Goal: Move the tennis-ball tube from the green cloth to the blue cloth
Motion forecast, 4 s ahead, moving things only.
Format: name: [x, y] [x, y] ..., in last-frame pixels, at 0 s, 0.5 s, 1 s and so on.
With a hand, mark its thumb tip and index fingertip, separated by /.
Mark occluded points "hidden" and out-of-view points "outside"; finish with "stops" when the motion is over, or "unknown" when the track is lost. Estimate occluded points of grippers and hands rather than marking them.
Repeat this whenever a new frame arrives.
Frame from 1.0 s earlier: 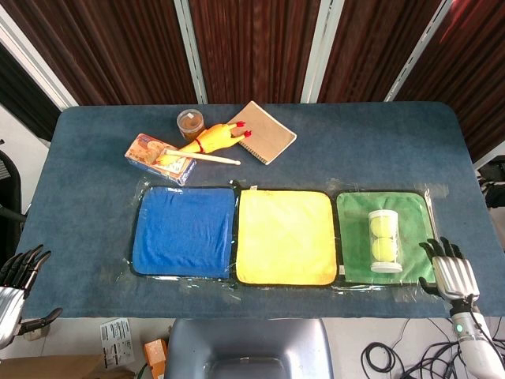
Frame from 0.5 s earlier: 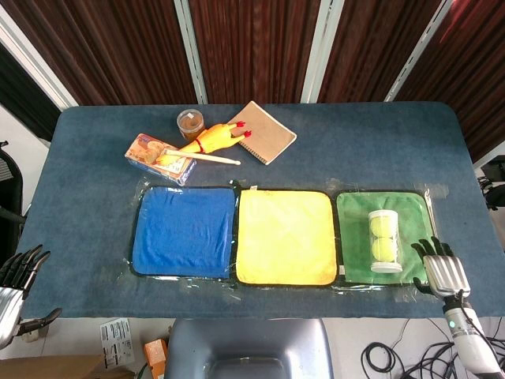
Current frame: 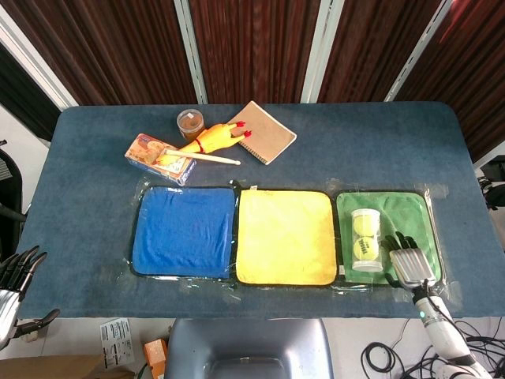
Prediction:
clear tennis-ball tube: [366, 240] [342, 238] [316, 234] [286, 230] [257, 226] [241, 225] [222, 223] [211, 222] [207, 222]
right robot hand: [387, 274]/[382, 242] [365, 268]/[356, 235] [341, 261]/[331, 230] [317, 258]/[306, 226] [292, 253]/[280, 222] [269, 250]/[257, 219] [252, 250]/[240, 219] [240, 250]/[228, 219] [234, 249]/[222, 216]

